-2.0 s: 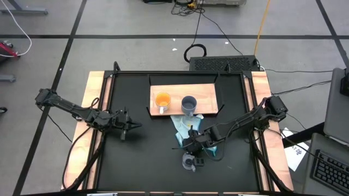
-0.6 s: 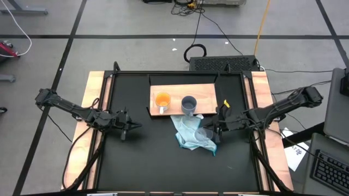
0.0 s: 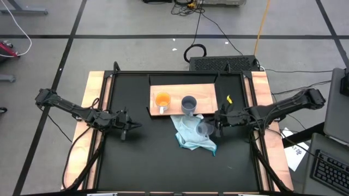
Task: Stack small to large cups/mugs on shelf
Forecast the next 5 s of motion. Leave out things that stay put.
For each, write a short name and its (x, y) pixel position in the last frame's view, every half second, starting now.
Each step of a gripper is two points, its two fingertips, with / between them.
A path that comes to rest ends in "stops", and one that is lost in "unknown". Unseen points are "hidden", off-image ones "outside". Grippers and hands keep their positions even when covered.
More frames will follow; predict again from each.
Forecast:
small clear plastic cup: (205, 129) (207, 120) (207, 111) (206, 107) stops
right gripper: (202, 121)/(203, 122) (206, 112)/(206, 113) (206, 103)/(207, 105) (206, 99)/(207, 101) (206, 97)/(207, 98) stops

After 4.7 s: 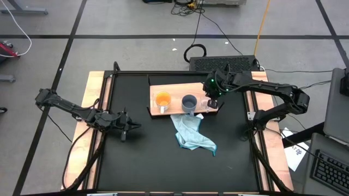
left gripper: (141, 125)/(141, 126) (141, 125)/(141, 126) (141, 125)/(141, 126) (141, 125)/(141, 126) (141, 125)/(141, 126) (141, 125)/(141, 126) (140, 123)/(140, 124) (136, 116)/(136, 117) stops
right gripper: (205, 95)/(206, 97) (204, 97)/(205, 99) (204, 99)/(204, 100) (204, 97)/(204, 100) (203, 96)/(204, 100) (202, 94)/(203, 97) (210, 93)/(210, 95) (229, 95)/(229, 96) (232, 98)/(232, 99) (230, 102)/(230, 103) (219, 108)/(219, 109)

